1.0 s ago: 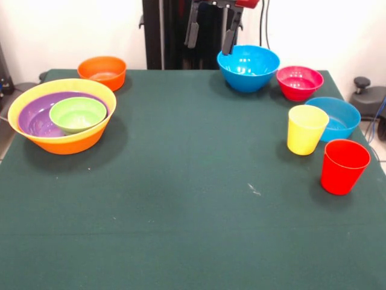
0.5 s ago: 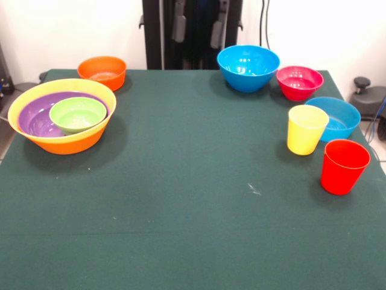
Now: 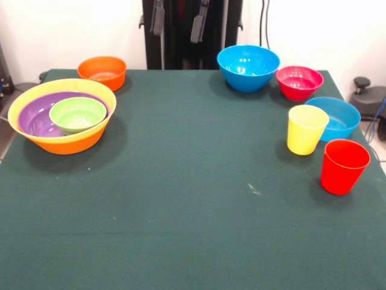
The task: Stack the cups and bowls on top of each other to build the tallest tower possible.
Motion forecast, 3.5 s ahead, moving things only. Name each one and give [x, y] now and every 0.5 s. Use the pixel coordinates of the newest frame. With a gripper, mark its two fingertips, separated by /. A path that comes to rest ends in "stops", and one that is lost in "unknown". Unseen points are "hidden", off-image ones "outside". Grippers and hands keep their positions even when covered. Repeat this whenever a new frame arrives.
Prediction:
gripper: [193, 42]/[164, 37] [195, 49]/[167, 43] [214, 21]/[185, 14] outside outside outside outside outside

